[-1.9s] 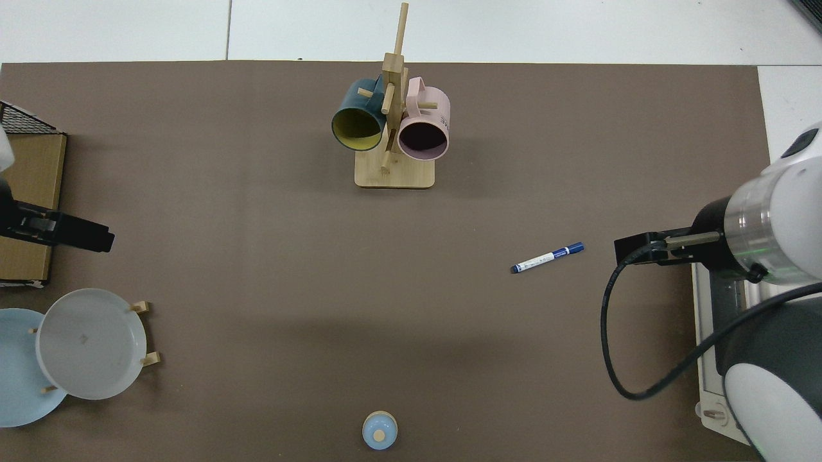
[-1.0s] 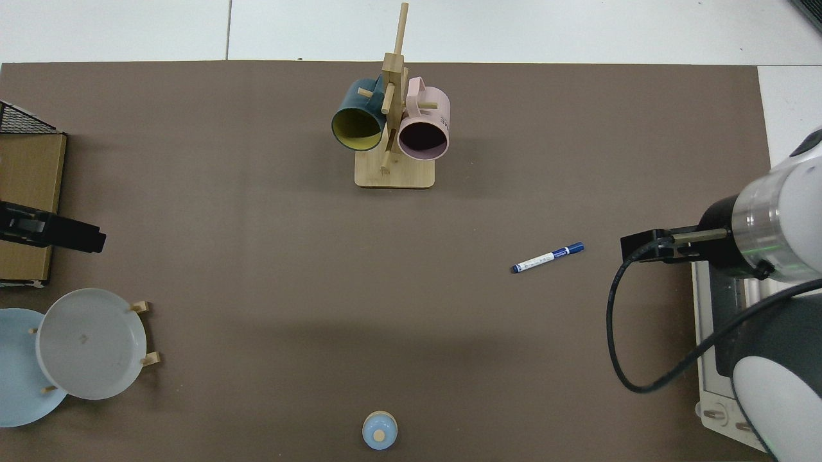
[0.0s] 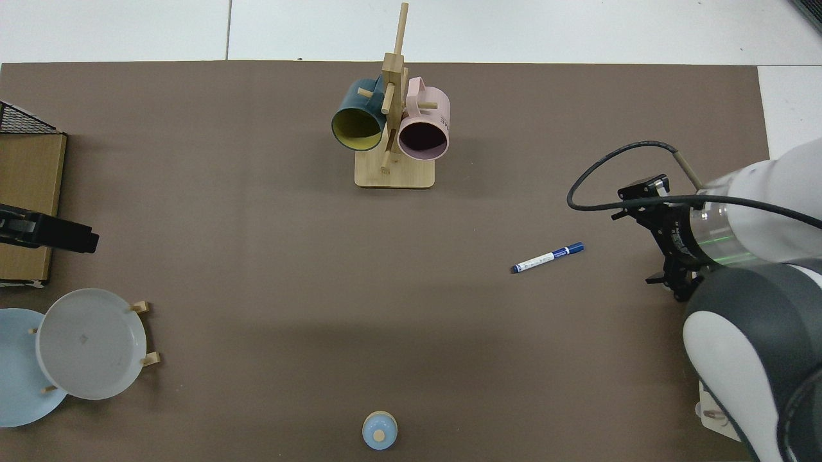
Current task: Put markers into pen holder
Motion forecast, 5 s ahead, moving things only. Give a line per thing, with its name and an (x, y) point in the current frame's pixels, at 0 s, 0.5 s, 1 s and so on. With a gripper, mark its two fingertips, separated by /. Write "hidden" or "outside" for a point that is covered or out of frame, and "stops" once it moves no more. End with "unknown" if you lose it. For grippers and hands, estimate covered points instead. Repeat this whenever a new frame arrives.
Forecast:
blue and white marker: (548, 258) (548, 258) (548, 258) (548, 258) (548, 258) (548, 259) (555, 261) (564, 267) (533, 298) (440, 345) (374, 350)
robot's left gripper: (92, 244)/(18, 232) (90, 247)/(16, 235) (89, 249)/(15, 237) (88, 249)/(15, 237) (90, 252)/(16, 241) (90, 256)/(16, 244) (90, 256)/(16, 244) (91, 256)/(17, 244) (91, 258)/(19, 243) (82, 270)/(24, 230) (76, 291)/(65, 220)
robot's right gripper: (651, 277)/(618, 219) (603, 262)/(588, 210) (575, 280)/(561, 235) (565, 283)/(549, 242) (573, 279)/(556, 242) (566, 268)/(557, 248) (564, 260)/(561, 253) (580, 265)/(576, 257) (559, 292)/(554, 282) (459, 351)/(455, 340) (392, 355)/(390, 343)

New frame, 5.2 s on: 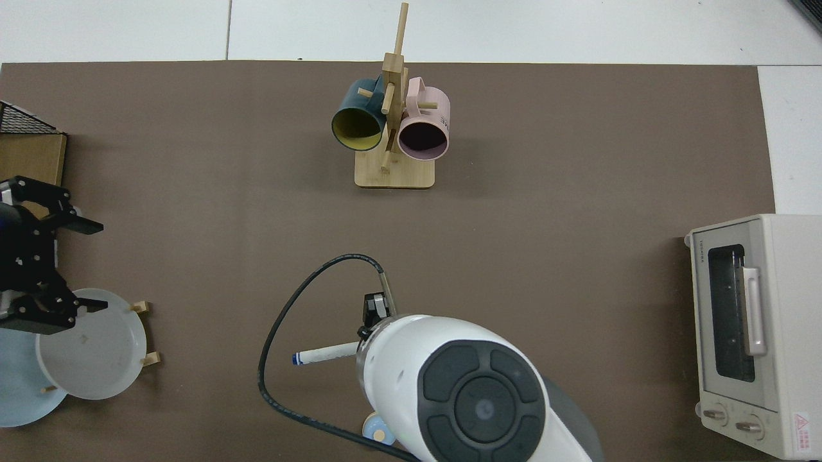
blue and white marker: (353, 349) (317, 331) (311, 321) (310, 318) (310, 316) (314, 311) (294, 306) (221, 298) (124, 272) (28, 253) hidden
robot's left gripper: (98, 303)/(93, 232) (187, 325)/(184, 256) (274, 335)/(266, 275) (294, 333)/(290, 296) (298, 324)/(297, 312) (297, 323)/(295, 311) (281, 318)/(278, 307) (216, 316)/(212, 304) (102, 292)/(97, 280) outside outside
robot's right gripper: (374, 353)/(373, 341) (338, 337)/(337, 325) (332, 327)/(332, 315) (332, 326)/(331, 315) (334, 322)/(334, 310) (354, 311)/(354, 274) (479, 314)/(439, 257) (595, 296)/(527, 276) (674, 257)/(604, 258) (724, 221)/(652, 223) (713, 211)/(642, 216)

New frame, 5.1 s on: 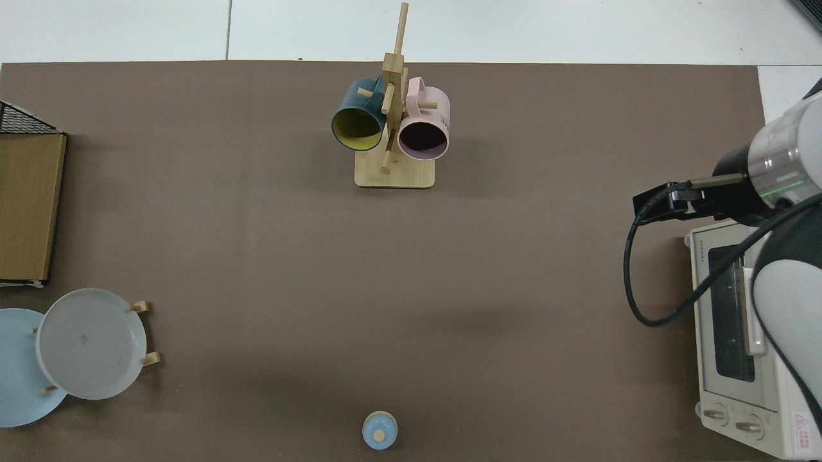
robot's right gripper: (712, 213)/(640, 218) (704, 246)/(634, 251) (698, 252)/(628, 258) stops

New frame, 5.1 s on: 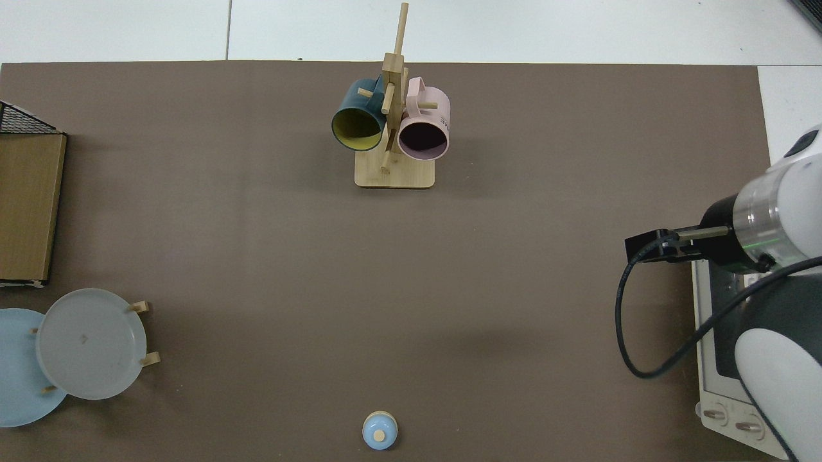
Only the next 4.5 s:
robot's left gripper: outside outside outside outside (4, 268)/outside (85, 270)/(16, 251) (99, 255)/(27, 237) (96, 245)/(23, 228) (95, 246)/(22, 230) (95, 253)/(22, 237)

